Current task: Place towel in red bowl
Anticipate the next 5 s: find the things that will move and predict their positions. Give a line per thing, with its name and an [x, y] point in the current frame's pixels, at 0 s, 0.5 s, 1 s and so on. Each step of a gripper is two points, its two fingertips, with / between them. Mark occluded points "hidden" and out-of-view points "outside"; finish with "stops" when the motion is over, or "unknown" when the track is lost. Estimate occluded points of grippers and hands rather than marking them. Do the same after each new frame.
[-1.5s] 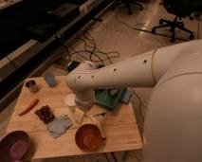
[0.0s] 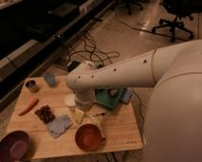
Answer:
robot's right gripper: [78, 123]/[89, 103] [78, 123]/[89, 103] [78, 123]/[89, 102] [65, 121]/[72, 98] [51, 127]/[54, 104] [53, 133]/[56, 111] [56, 134]/[61, 114] [54, 137]/[58, 116] [54, 138]/[56, 119] [55, 132]/[56, 126] [58, 125]/[58, 124]

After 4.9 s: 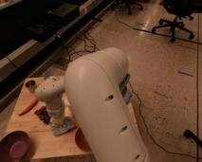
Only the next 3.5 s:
gray-blue towel: [62, 126] [66, 123] [69, 121] [77, 125] [85, 134] [86, 135] [89, 137] [91, 139]
robot's right gripper: [56, 128]/[56, 127] [64, 113]/[64, 112] [68, 109]/[68, 107] [73, 123]/[74, 122] [83, 132]/[83, 130] [84, 135]/[85, 131] [88, 147]/[95, 129] [87, 150]/[95, 127]

